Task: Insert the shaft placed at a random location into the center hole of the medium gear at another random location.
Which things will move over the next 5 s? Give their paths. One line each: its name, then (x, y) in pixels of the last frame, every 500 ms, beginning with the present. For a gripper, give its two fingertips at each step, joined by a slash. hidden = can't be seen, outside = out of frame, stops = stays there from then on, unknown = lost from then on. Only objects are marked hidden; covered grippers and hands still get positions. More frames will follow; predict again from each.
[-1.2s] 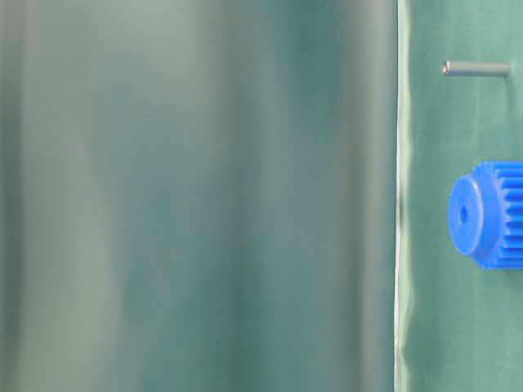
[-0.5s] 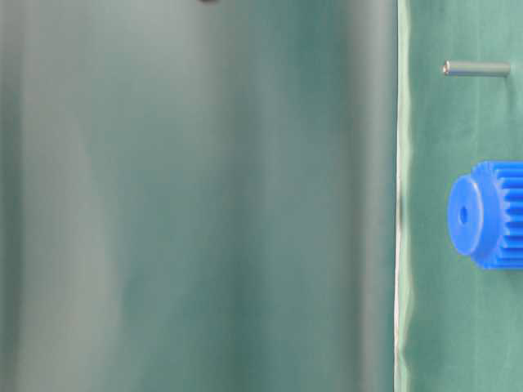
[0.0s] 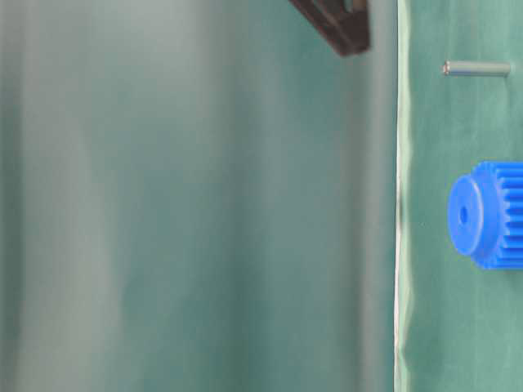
metal shaft: (476, 69) (476, 69) (476, 69) (476, 69) (459, 86) (439, 107) (418, 128) (419, 188) (423, 215) (448, 215) (467, 214)
black robot gripper: (362, 51)/(346, 54) (405, 64)/(392, 64) (449, 76)/(438, 73) (455, 79)/(446, 76) (437, 96)/(430, 93) (416, 117)/(410, 114) (394, 138)/(390, 134) (394, 198)/(390, 194) (398, 227)/(394, 223) (424, 225)/(419, 221) (446, 226)/(438, 219)

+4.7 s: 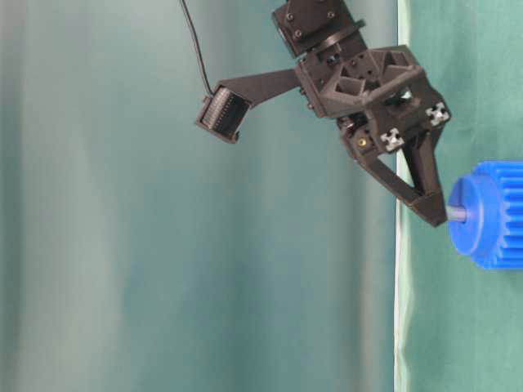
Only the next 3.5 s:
metal shaft: (463, 214) (470, 213) (477, 213) (482, 212) stops
black robot gripper: (440, 224)/(434, 220) (451, 227)/(440, 219) (462, 231)/(446, 219) (463, 233)/(444, 218) (422, 228)/(409, 216) (377, 210)/(370, 201) (319, 132)/(315, 129) (295, 74)/(288, 75)

